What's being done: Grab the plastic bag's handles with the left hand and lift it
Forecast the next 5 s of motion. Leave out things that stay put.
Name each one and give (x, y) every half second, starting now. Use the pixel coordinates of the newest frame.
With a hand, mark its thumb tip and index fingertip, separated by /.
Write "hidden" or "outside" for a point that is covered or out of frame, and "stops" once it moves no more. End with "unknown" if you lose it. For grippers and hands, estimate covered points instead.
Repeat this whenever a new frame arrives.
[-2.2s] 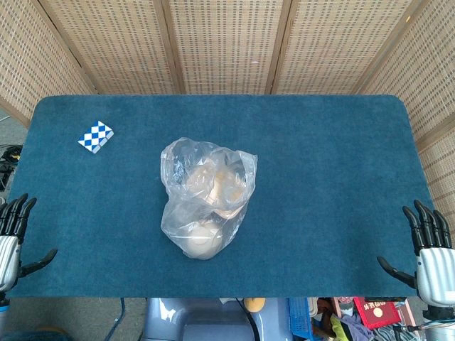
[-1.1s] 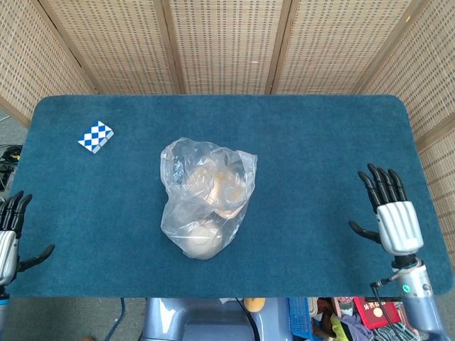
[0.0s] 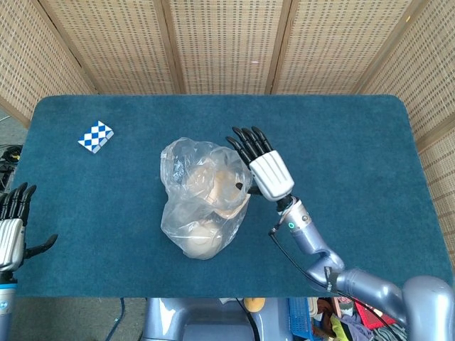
left robot hand: (57, 234)/(36, 185) (59, 233)/(38, 184) (61, 234)/(42, 185) (70, 232)/(54, 182) (81, 229)/(67, 178) (100, 227)/(89, 175) (132, 227)/(129, 171) (154, 218)/(158, 169) (174, 200)/(179, 156) (180, 195)/(192, 154) (173, 191)/(196, 157)
right robot hand: (237, 185)/(227, 137) (228, 168)/(218, 113) (231, 157)/(222, 110) (235, 155)/(231, 113) (240, 154)/(240, 116) (255, 145)/(245, 112) (254, 149)/(242, 118) (252, 153)/(238, 122) (247, 154)/(232, 124) (247, 154)/(232, 124) (251, 154)/(236, 124)

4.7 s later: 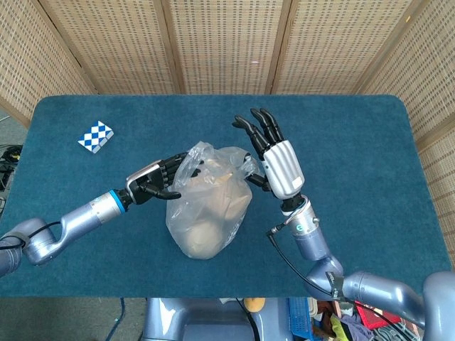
clear plastic bag with beige containers: (210, 200) (207, 201) (211, 203) (211, 204) (208, 203) (207, 202) (207, 203) (208, 204) (210, 205) stops
left robot hand: (181, 195)/(196, 154) (168, 188)/(196, 158) (184, 200)/(220, 179) (189, 181)/(228, 180) (160, 167)/(196, 150) (161, 159)/(205, 144) (171, 170)/(211, 166) (178, 182)/(220, 176) (194, 191)/(232, 180) (213, 227)/(235, 169) (219, 243)/(240, 182)
right robot hand: (247, 154)/(232, 124) (253, 153)/(238, 124) (255, 153)/(240, 124) (250, 158)/(233, 127) (248, 160)/(232, 129) (248, 161)/(231, 130) (249, 160)/(232, 129) (246, 160)/(228, 130) (238, 165)/(218, 135) (232, 168)/(210, 139) (226, 168)/(204, 140)

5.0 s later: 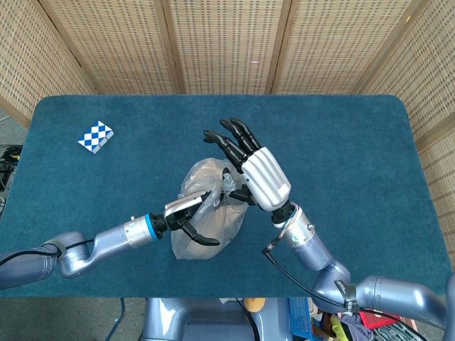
clear plastic bag with beige containers: (210, 209) (210, 209) (212, 209) (214, 209) (217, 209) (219, 210) (221, 211) (221, 213) (220, 212) stops
left robot hand: (219, 243)/(240, 182) (221, 248)/(242, 185) (228, 250)/(248, 186) (241, 244)/(259, 180) (252, 241)/(269, 176) (261, 234)/(279, 174) (267, 229)/(287, 173) (269, 228)/(288, 173) (265, 235)/(286, 174) (261, 238)/(283, 174) (259, 235)/(280, 170)
right robot hand: (226, 168)/(204, 140) (222, 169)/(199, 141) (219, 170)/(196, 142) (219, 172)/(195, 146) (216, 174)/(190, 148) (211, 179)/(185, 155) (206, 185)/(180, 162) (202, 189)/(178, 164) (205, 188)/(183, 161) (207, 188)/(186, 160) (210, 195)/(190, 157)

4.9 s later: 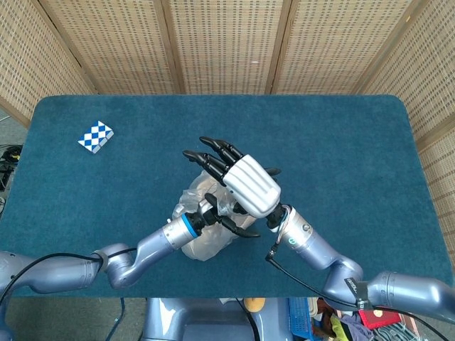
left robot hand: (259, 235)/(280, 170) (258, 233)/(277, 168) (257, 230)/(275, 166) (255, 228)/(274, 164) (256, 226)/(272, 162) (255, 223)/(271, 157) (259, 224)/(279, 154) (259, 226)/(284, 154) (259, 223)/(291, 171) (266, 228)/(291, 158) (269, 227)/(287, 143)
right robot hand: (208, 194)/(188, 159) (222, 201)/(194, 148) (232, 202)/(203, 139) (241, 193)/(225, 132) (271, 188)/(268, 124) (312, 184)/(322, 121) (341, 196)/(357, 140) (338, 219)/(347, 167) (336, 223)/(345, 172) (336, 226)/(347, 175) (336, 227)/(350, 177)

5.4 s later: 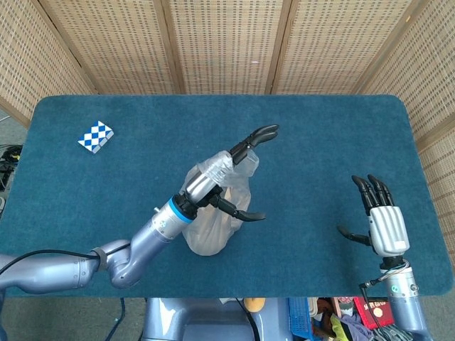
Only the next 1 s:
clear plastic bag with beige containers: (218, 203) (230, 191) (215, 186)
left robot hand: (265, 217)/(279, 126) (262, 185)/(235, 176) (249, 164)/(216, 178)

